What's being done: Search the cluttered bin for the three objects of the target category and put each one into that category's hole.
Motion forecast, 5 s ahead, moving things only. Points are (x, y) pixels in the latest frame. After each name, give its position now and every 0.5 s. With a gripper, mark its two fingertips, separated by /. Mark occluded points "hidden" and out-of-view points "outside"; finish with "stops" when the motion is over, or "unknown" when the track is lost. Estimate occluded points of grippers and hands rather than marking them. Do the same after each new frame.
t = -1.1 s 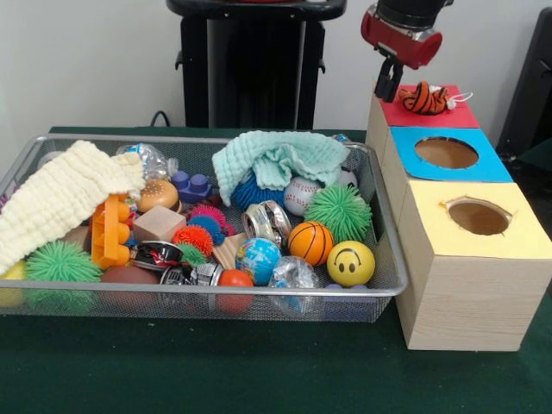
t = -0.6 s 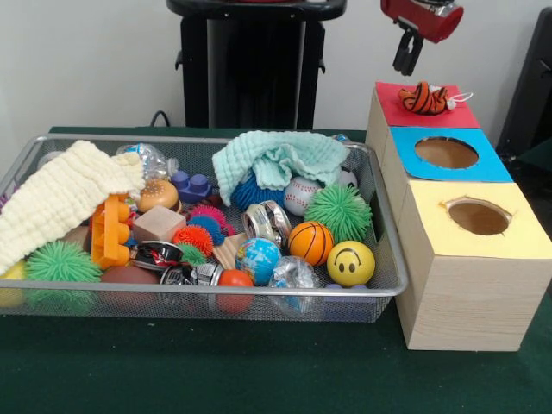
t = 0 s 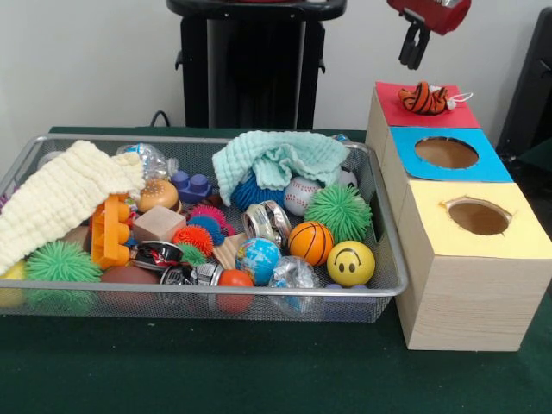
gripper: (404, 63)/(404, 63) (411, 83)/(411, 83) (418, 85)/(418, 85) (416, 94)/(416, 94) (408, 115)/(408, 115) (405, 115)/(405, 115) (412, 99)/(412, 99) (405, 107)/(405, 107) (403, 122)/(403, 122) (404, 119)/(404, 119) (405, 113)/(405, 113)

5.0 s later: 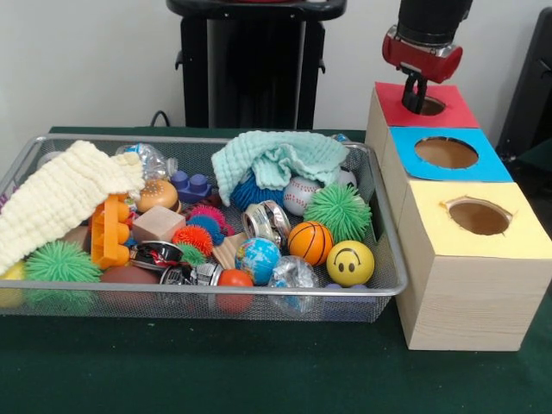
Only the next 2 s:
gripper: (405, 113)/(405, 113) (409, 110)/(409, 110) (422, 94)/(422, 94) (422, 81)/(422, 81) (415, 77)/(415, 77)

